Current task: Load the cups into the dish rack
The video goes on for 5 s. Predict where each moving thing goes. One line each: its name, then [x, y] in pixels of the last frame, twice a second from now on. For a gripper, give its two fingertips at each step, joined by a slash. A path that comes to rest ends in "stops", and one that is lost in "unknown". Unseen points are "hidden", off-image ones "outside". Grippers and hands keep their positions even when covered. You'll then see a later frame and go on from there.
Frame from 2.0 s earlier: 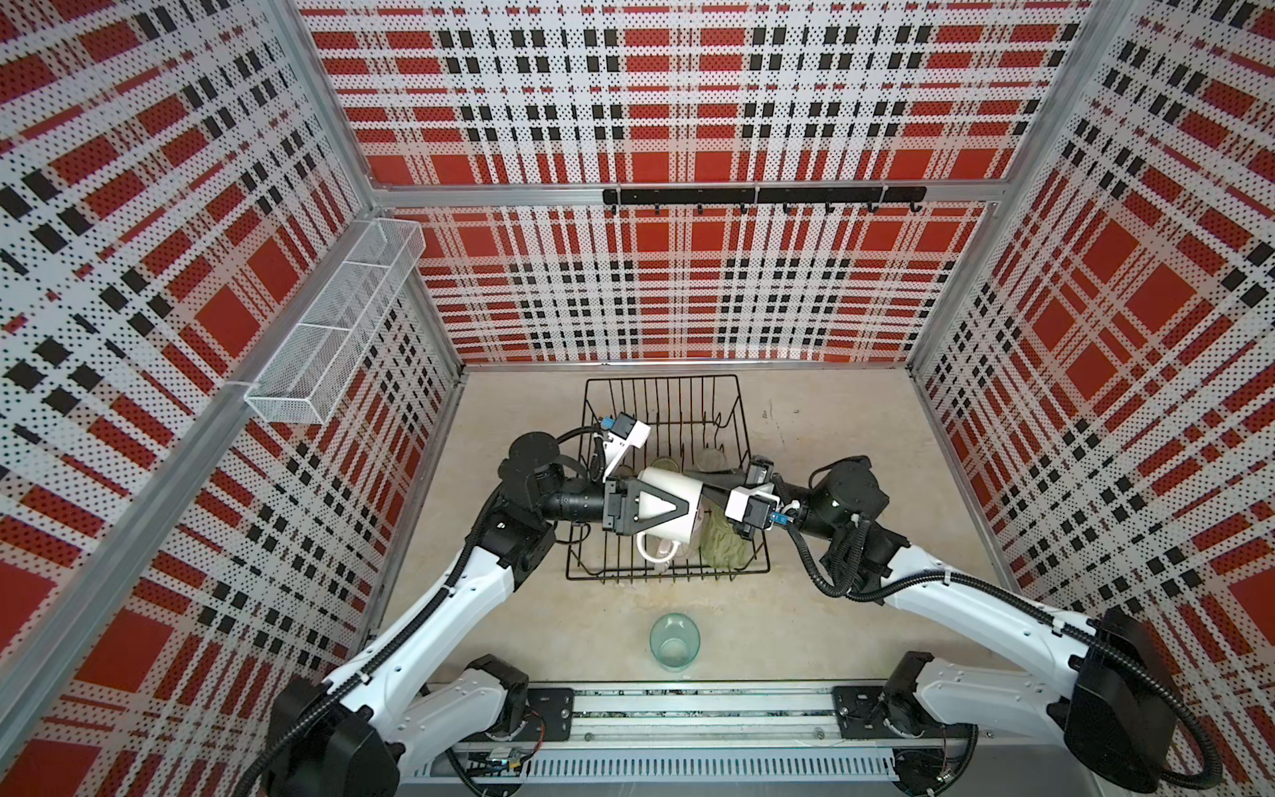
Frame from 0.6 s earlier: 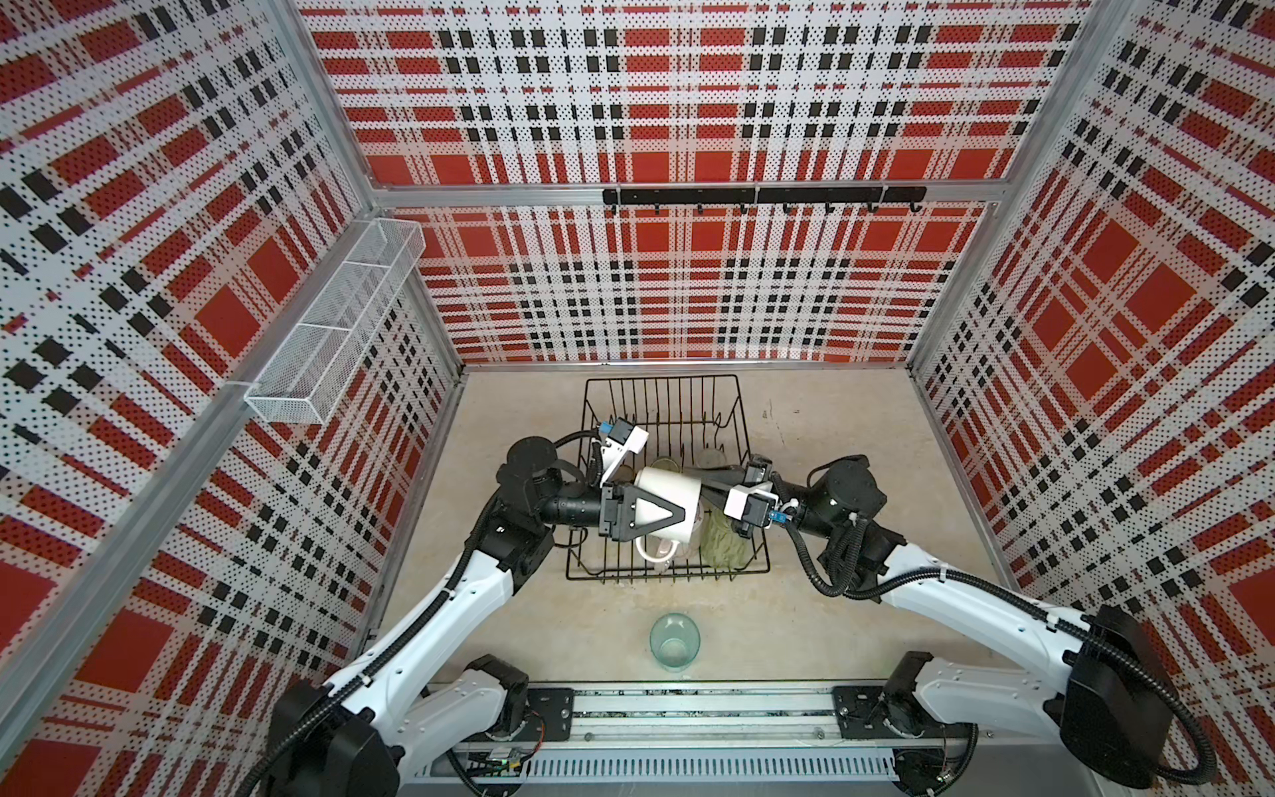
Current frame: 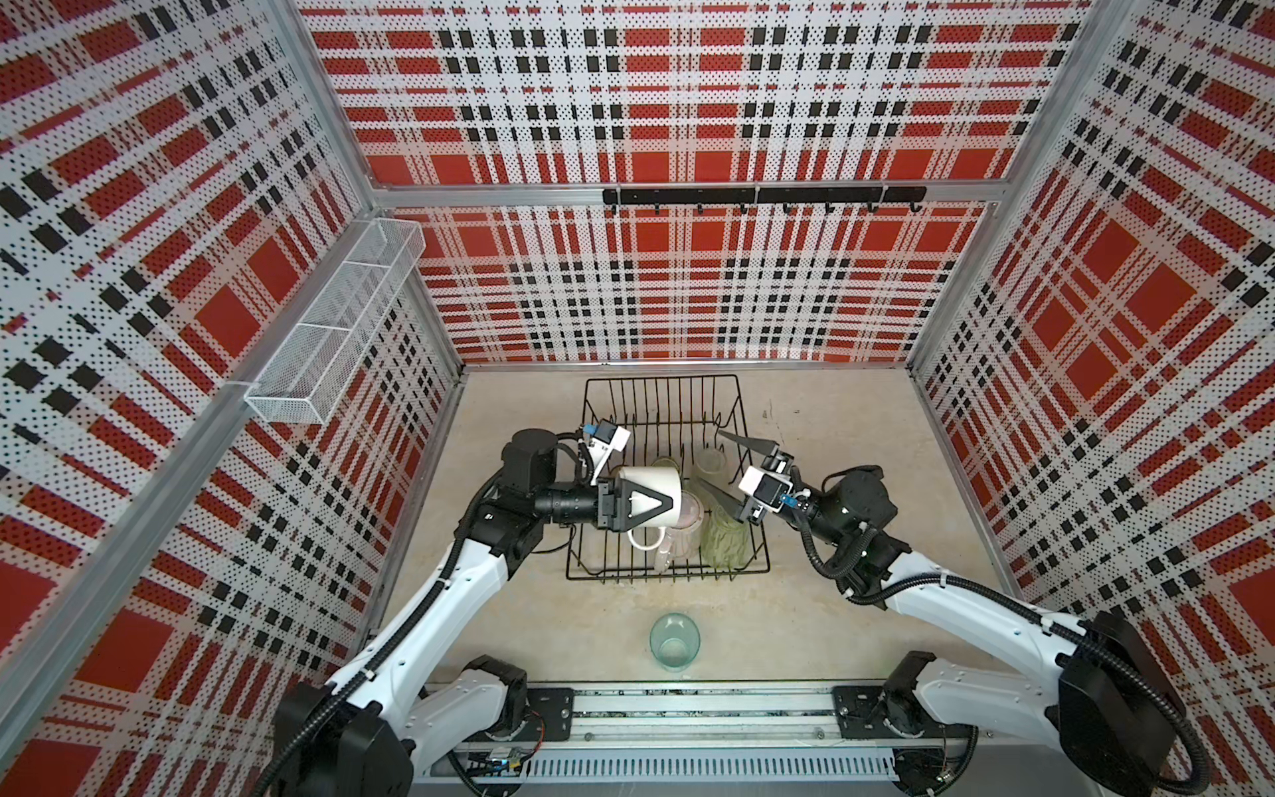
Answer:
white mug: [649, 500] [643, 522] [625, 530] [607, 539] [615, 540] stops
robot's left gripper: [656, 500]/[671, 503] [631, 522]/[665, 526] [610, 525]/[651, 530] [590, 528]/[635, 534] [595, 533]/[639, 542] [600, 537]/[643, 549] [598, 539]/[642, 551] [597, 534]/[643, 547] [595, 512]/[645, 525] [545, 452]/[601, 450] [502, 450]/[553, 433]
robot's right gripper: [696, 476]/[720, 432] [799, 401]/[847, 388] [912, 398]/[959, 419] [910, 414]/[960, 442] [898, 420]/[947, 445] [894, 416]/[945, 438] [887, 416]/[938, 436] [879, 416]/[930, 434] [872, 416]/[917, 433] [804, 409]/[846, 410] [676, 539]/[690, 492]

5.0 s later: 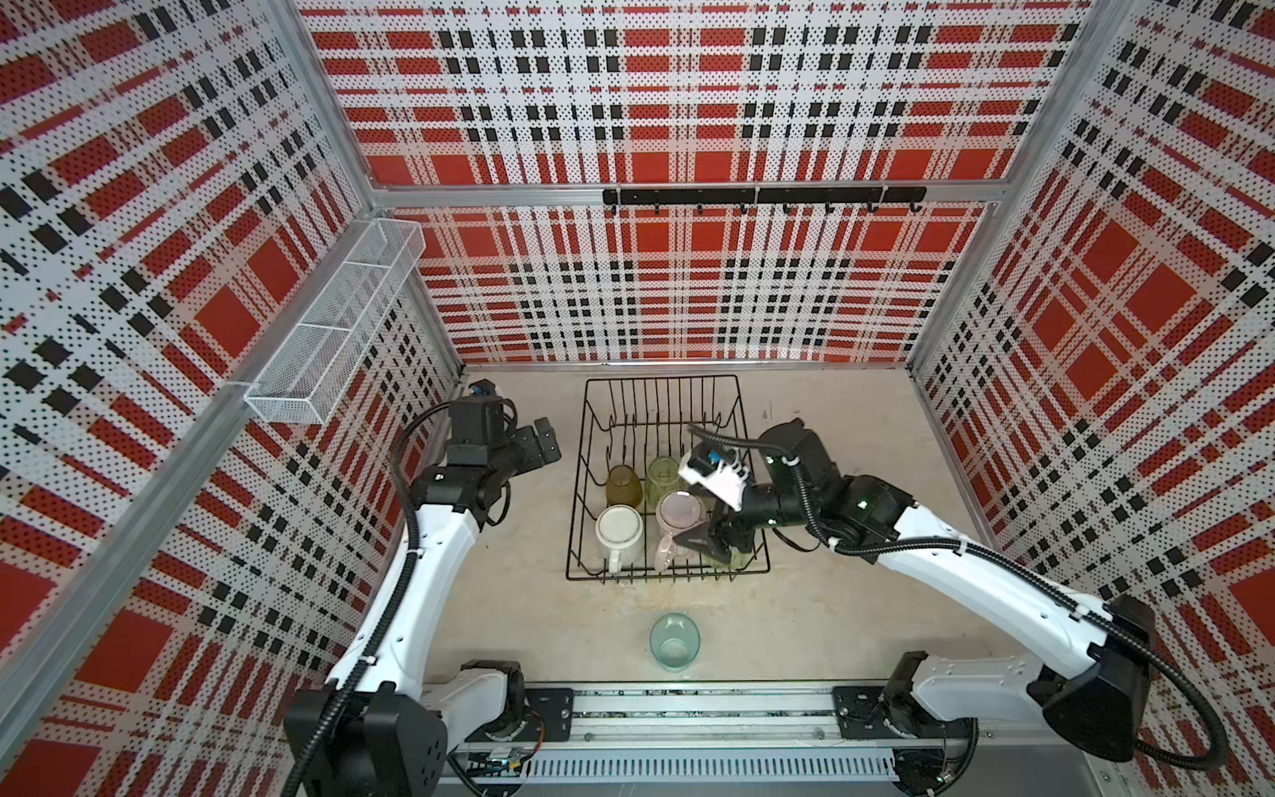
teal textured tumbler: [675, 640] [675, 640] [675, 640] [675, 640] [684, 644] [669, 609] [693, 521] [707, 480] [700, 484] [683, 467] [662, 470]
robot's left gripper: [502, 450]/[553, 434] [495, 457]/[544, 437] [496, 458]/[545, 439] [498, 461]/[546, 441] [499, 461]/[547, 442] [520, 452]/[564, 435] [636, 430]/[654, 433] [695, 463]/[702, 475] [714, 484]/[716, 496] [696, 467]/[703, 475] [648, 457]/[676, 465]
robot's right gripper: [675, 541]/[689, 494] [671, 627]/[669, 581] [678, 633]/[673, 595] [684, 635]/[680, 608] [684, 631]/[683, 623] [669, 587]/[669, 582] [707, 481]/[708, 476] [722, 458]/[724, 453] [715, 461]/[716, 455] [714, 471]/[726, 432] [738, 451]/[774, 415]

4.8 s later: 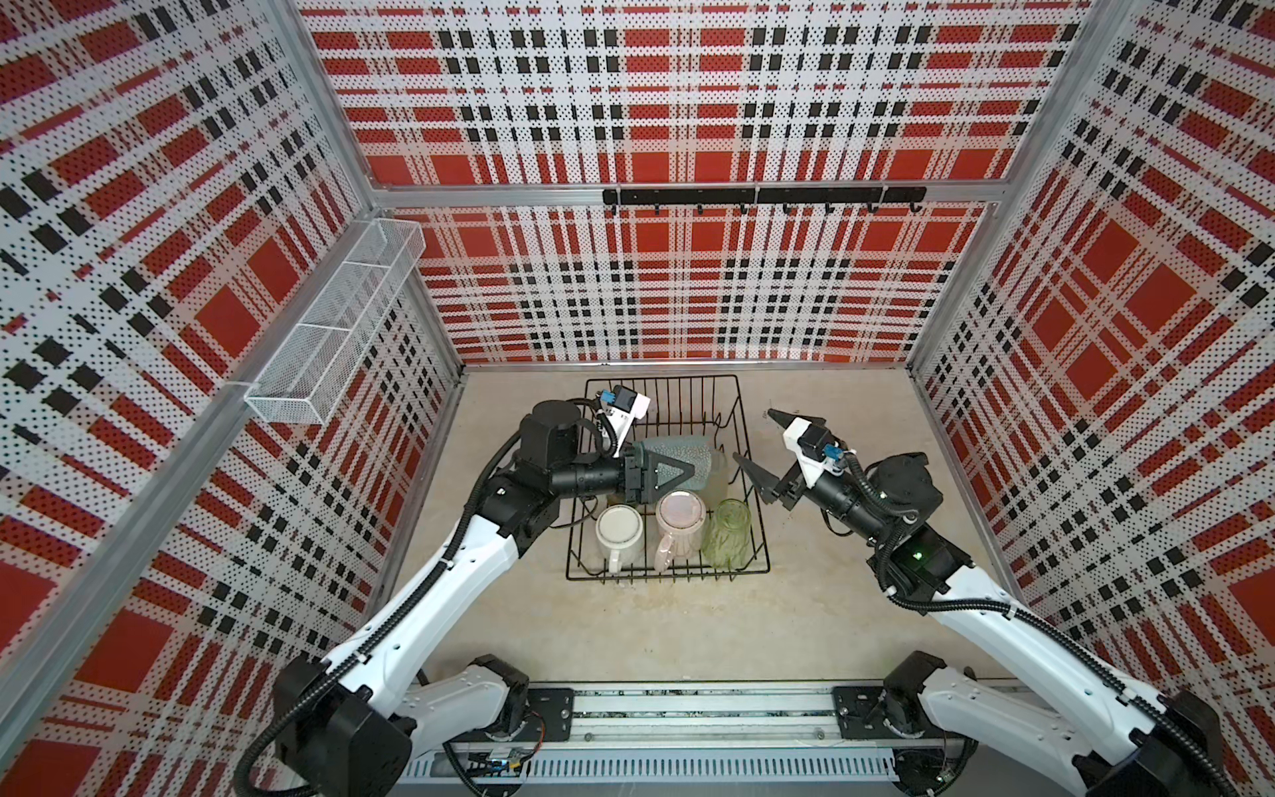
teal textured tumbler: [671, 464] [644, 483] [632, 496] [641, 496] [645, 498] [644, 503] stops
robot's left gripper: [669, 461]/[690, 469] [622, 479]/[658, 489] [612, 491]/[648, 503] [623, 485]/[659, 498] [629, 486]/[665, 499] [626, 491]/[661, 503] [625, 499]/[659, 513] [623, 504]/[660, 520] [621, 503]/[661, 519] [615, 474]/[660, 488] [506, 433]/[561, 418]
robot's right gripper: [735, 454]/[769, 413] [751, 428]/[792, 403] [753, 431]/[793, 410] [752, 440]/[791, 417] [775, 426]/[826, 411] [873, 412]/[917, 428] [889, 413]/[933, 433] [886, 417]/[931, 435] [883, 419]/[928, 436] [881, 419]/[925, 435] [840, 450]/[888, 455]

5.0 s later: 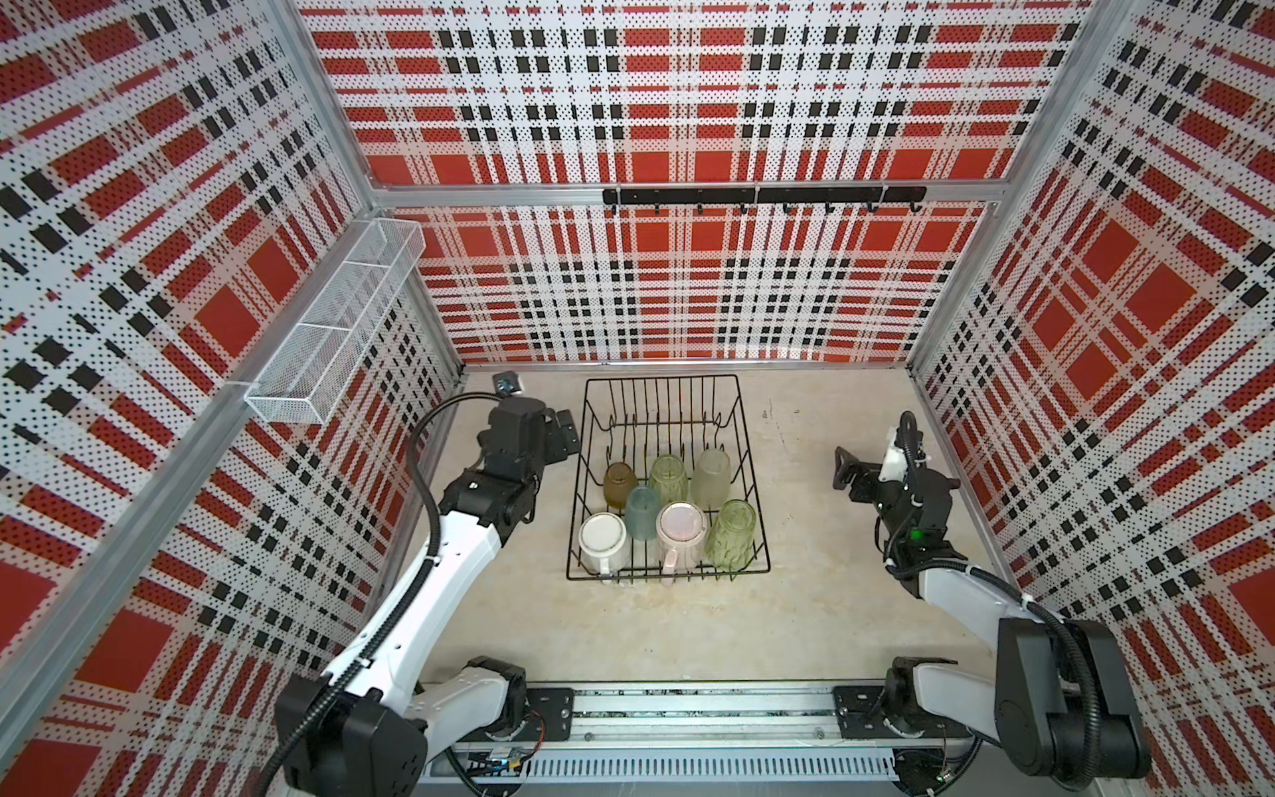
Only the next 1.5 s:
robot's left gripper: [506, 433]/[561, 418] [481, 477]/[532, 459] [484, 483]/[536, 472] [492, 469]/[543, 462]

